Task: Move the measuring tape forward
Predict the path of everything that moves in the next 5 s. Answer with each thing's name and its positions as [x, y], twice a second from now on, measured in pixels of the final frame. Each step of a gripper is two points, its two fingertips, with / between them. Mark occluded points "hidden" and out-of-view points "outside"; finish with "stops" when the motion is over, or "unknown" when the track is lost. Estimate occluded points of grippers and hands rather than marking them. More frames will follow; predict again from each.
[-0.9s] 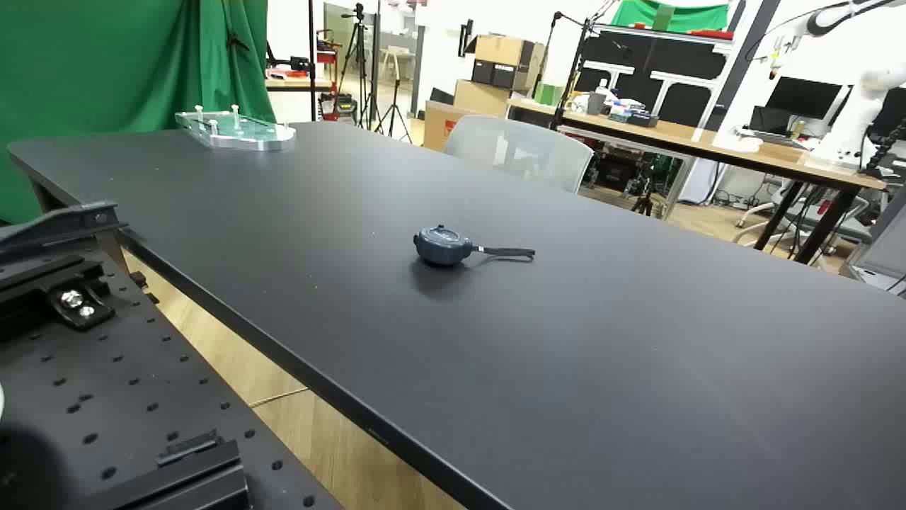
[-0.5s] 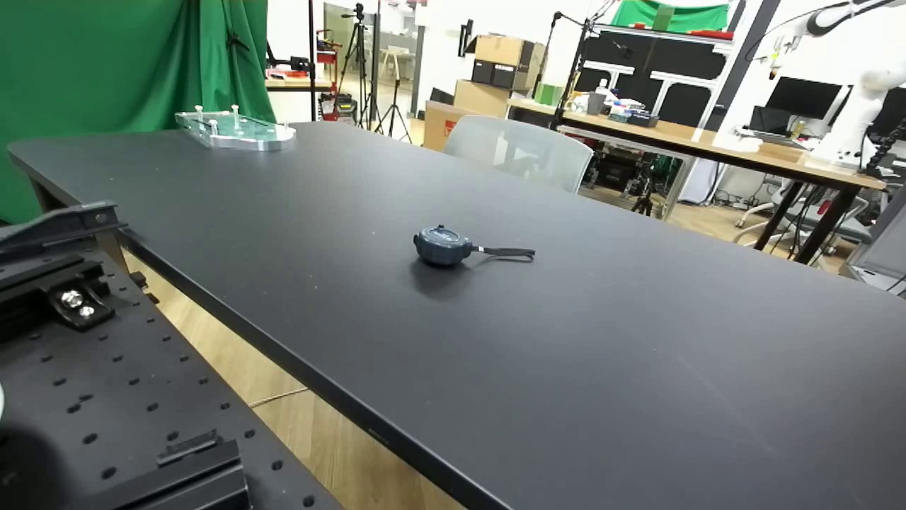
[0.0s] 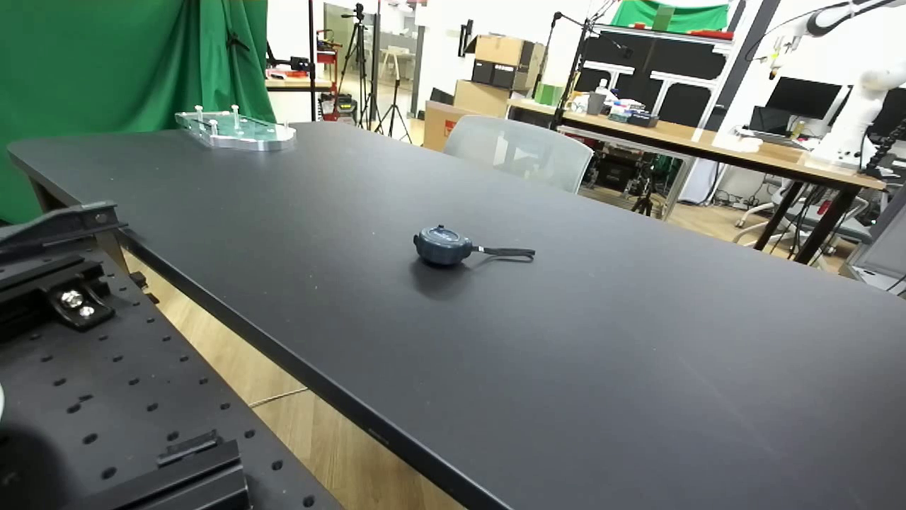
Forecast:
gripper: outside outside [476, 7]/[400, 11] [487, 104]/[414, 104] [483, 151]/[414, 143] [450, 161]/[391, 139] [466, 191]/[413, 165] [477, 233]/[425, 205] [479, 243]/[426, 217] [475, 247]/[423, 222] [474, 258]/[423, 232]

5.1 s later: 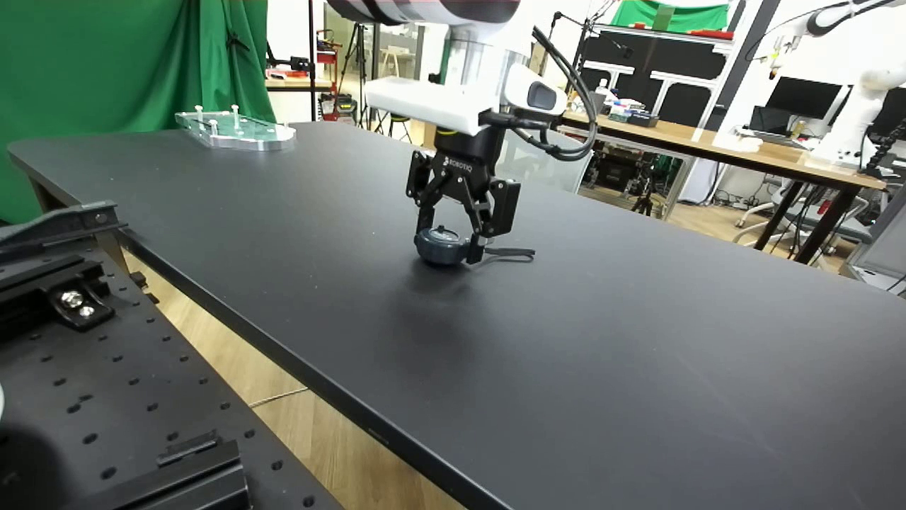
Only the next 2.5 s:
dark blue measuring tape: [443, 246] [448, 246] [460, 216] [461, 188] [454, 201] [452, 211]
gripper: [472, 261]/[425, 237] [466, 261]/[431, 243] [482, 224]/[446, 211] [479, 197]/[444, 186] [470, 210]/[436, 199] [472, 219]/[434, 207]

